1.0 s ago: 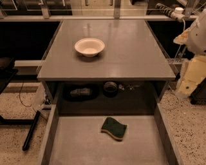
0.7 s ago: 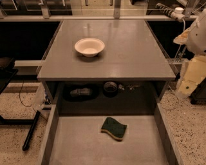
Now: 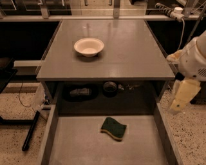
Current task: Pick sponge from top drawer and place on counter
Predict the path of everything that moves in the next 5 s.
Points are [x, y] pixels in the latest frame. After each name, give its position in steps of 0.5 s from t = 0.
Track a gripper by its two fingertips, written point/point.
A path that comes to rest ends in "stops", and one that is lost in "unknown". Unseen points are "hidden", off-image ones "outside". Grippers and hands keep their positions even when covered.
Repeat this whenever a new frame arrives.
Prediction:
grey drawer: [108, 131] [108, 131] [108, 131] [108, 131] [108, 131] [108, 131] [108, 131] [108, 131] [108, 130] [108, 126] [108, 123]
robot gripper: [167, 58]/[171, 112] [159, 77]/[160, 127] [154, 86]/[155, 133] [146, 94]/[143, 140] [130, 105]/[126, 148] [124, 109]/[116, 151] [122, 112]/[111, 151] [120, 116]/[110, 150] [118, 120]/[110, 148] [116, 122]/[109, 142] [116, 121]/[109, 138]

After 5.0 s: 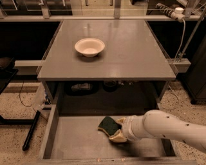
green and yellow sponge: [111, 128] [112, 123] [115, 114] [119, 101] [126, 83] [130, 76] [140, 56] [138, 52] [133, 50] stops
robot gripper: [116, 121]/[109, 138] [117, 116]/[112, 134] [120, 106]/[116, 125] [125, 93]/[122, 113] [132, 73]/[128, 95] [136, 67]/[131, 88] [146, 49]/[140, 68] [144, 45]/[137, 62] [140, 44]/[134, 59] stops

